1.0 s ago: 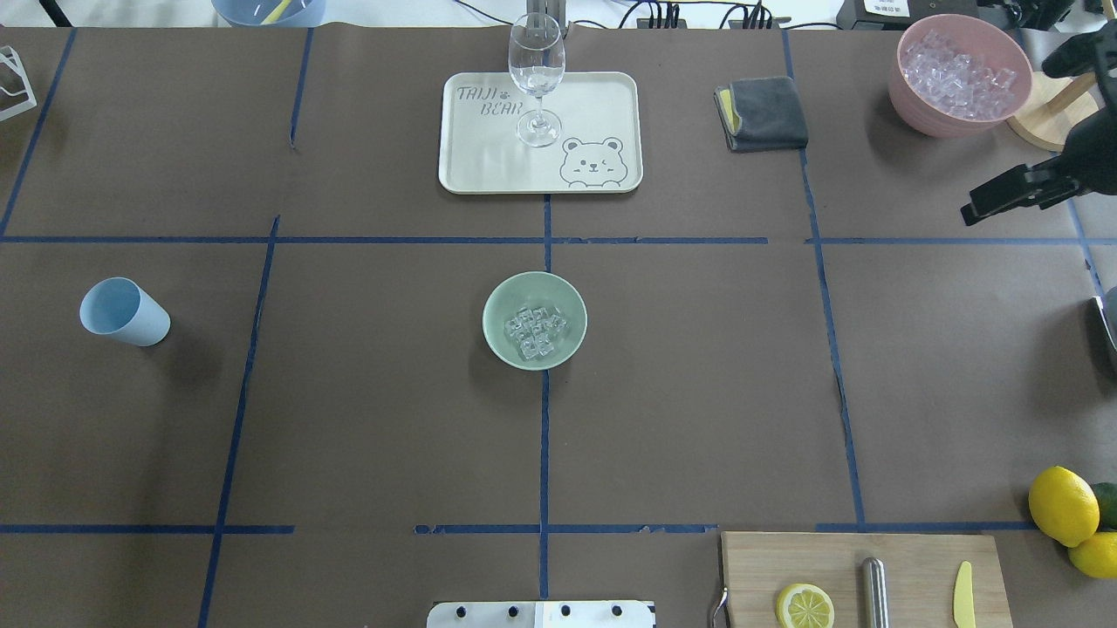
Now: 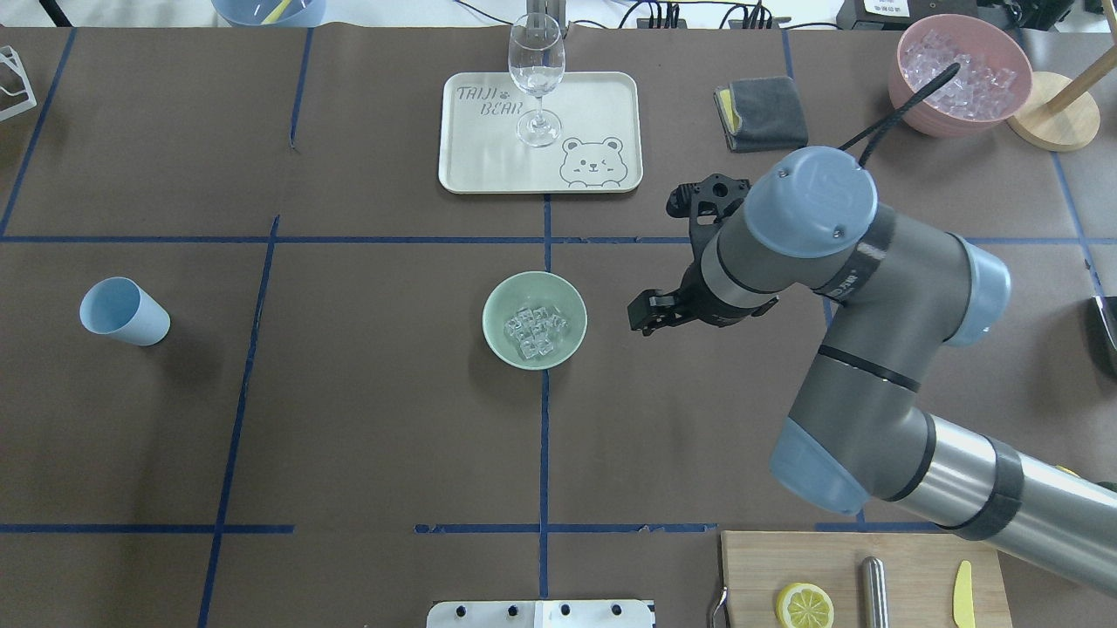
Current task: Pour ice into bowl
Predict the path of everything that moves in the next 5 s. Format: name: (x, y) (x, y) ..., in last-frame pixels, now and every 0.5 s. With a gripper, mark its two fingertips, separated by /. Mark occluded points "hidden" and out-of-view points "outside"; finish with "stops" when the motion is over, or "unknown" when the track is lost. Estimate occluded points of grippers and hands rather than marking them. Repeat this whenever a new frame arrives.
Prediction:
green bowl with ice: (534, 321) (534, 321) (534, 321) (532, 321) (531, 325) (552, 325) (619, 303) (706, 287) (815, 296) (876, 314) (883, 313)
robot's right gripper: (652, 328)/(720, 320) (580, 324)/(647, 319) (554, 316)/(603, 313) (568, 326)/(586, 325) (571, 334)/(589, 333) (582, 326)/(586, 325) (641, 300)/(645, 300) (752, 280)/(755, 279) (870, 294)/(874, 294) (917, 310)/(920, 310) (926, 313)/(928, 312)

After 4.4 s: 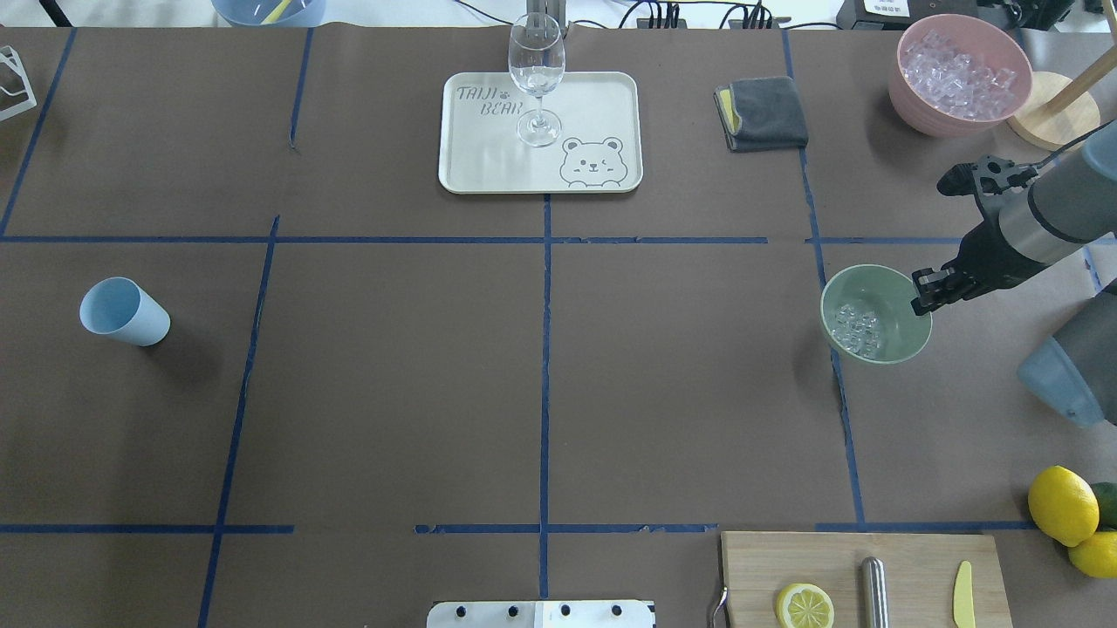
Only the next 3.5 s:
robot's right gripper: (915, 309)/(918, 308) (925, 314)/(928, 313) (928, 302)/(940, 301) (939, 273)/(992, 268) (1070, 233)/outside outside outside outside

